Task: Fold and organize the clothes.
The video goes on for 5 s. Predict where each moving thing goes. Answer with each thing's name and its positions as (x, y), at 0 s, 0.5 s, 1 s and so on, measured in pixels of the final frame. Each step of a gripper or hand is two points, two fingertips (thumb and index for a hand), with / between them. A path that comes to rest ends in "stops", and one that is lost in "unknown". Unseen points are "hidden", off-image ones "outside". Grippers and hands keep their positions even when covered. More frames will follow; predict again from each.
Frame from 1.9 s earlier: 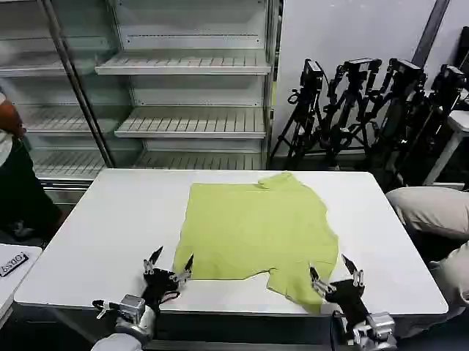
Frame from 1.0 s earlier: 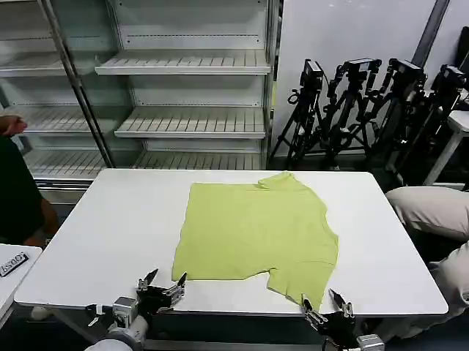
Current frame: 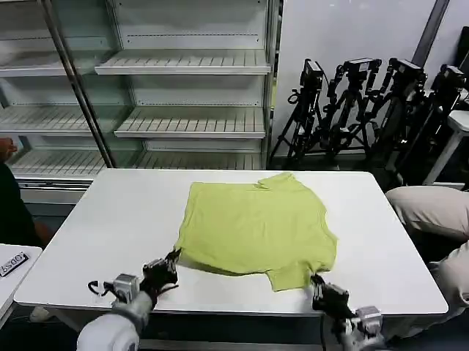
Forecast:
lime green T-shirt: (259, 228) (256, 216) (255, 212) (255, 212) (255, 213) (255, 214) (249, 230) (244, 248) (243, 254) stops
human hand: (12, 141)/(17, 149) (23, 138)/(30, 147) (24, 150)/(30, 157) (28, 155)/(31, 163) (32, 161)/(33, 169) (34, 165)/(34, 173) outside outside (31, 191)/(23, 198) (34, 185)/(26, 192) (42, 174)/(34, 181)
robot's left gripper: (180, 238)/(181, 238) (184, 216)/(184, 216) (175, 211)/(197, 213) (170, 215)/(193, 218) (184, 227)/(184, 227) (186, 233)/(186, 233) (173, 250)/(173, 250) (147, 262)/(173, 270) (142, 235)/(170, 245) (160, 210)/(183, 217) (162, 203)/(183, 208)
robot's right gripper: (305, 249)/(305, 249) (304, 221)/(304, 221) (292, 214)/(314, 210) (303, 223)/(326, 219) (319, 237)/(319, 237) (317, 243)/(317, 243) (313, 266)/(313, 266) (303, 287)/(331, 280) (311, 246)/(340, 239) (290, 205)/(314, 202) (281, 200)/(302, 198)

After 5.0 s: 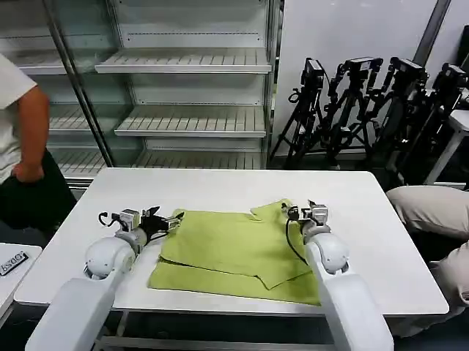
lime green T-shirt: (243, 254) (243, 253) (238, 251) (235, 248) (232, 254) (230, 261) (231, 263) (231, 263) (231, 263) (231, 263) (214, 263)
human hand: (42, 174)/(34, 181) (42, 177)/(34, 183) (36, 179)/(29, 183) (30, 179)/(24, 181) outside outside outside outside outside outside outside
robot's left gripper: (162, 203)/(183, 208) (174, 205)/(174, 205) (175, 206)/(175, 206) (169, 202)/(169, 202) (161, 211)/(161, 212) (163, 223)/(164, 223) (163, 228)/(163, 228) (148, 225)/(173, 231) (156, 237)/(174, 238) (166, 246)/(167, 246) (156, 243)/(157, 243)
robot's right gripper: (281, 200)/(302, 198) (284, 198)/(284, 198) (279, 198)/(279, 198) (284, 192)/(284, 192) (287, 213)/(287, 213) (290, 229)/(290, 229) (292, 236)/(292, 236) (279, 243)/(306, 237) (281, 246)/(308, 240) (282, 249)/(309, 242) (280, 251)/(308, 244)

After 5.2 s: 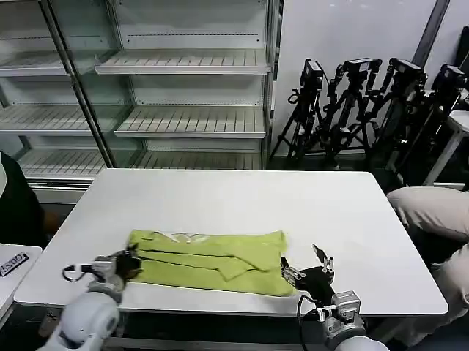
lime green T-shirt: (206, 263) (198, 260) (190, 257) (191, 258) (193, 259) (193, 259) (190, 258) (193, 255) (197, 251) (201, 247) (224, 251)
robot's left gripper: (134, 239)/(135, 239) (105, 205)/(105, 205) (190, 225)/(191, 225) (200, 219)/(227, 229) (152, 224)/(178, 228) (160, 244)/(160, 244) (164, 247)/(164, 247) (99, 221)/(99, 221) (134, 221)/(134, 221) (225, 232)/(225, 232) (235, 213)/(262, 218)
robot's right gripper: (281, 250)/(309, 243) (285, 250)/(313, 243) (293, 248)/(321, 242) (292, 247)/(320, 241) (291, 247)/(319, 241) (292, 248)/(321, 241) (292, 246)/(321, 240) (291, 244)/(320, 237) (295, 244)/(324, 238) (300, 233)/(329, 226) (307, 214)/(337, 207)

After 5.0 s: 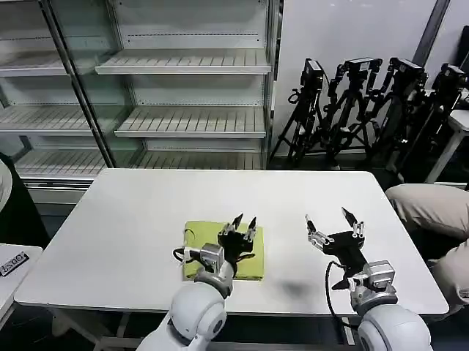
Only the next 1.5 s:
robot's left gripper: (235, 213)/(262, 218) (194, 194)/(221, 199) (138, 199)/(165, 205) (132, 197)/(159, 203)

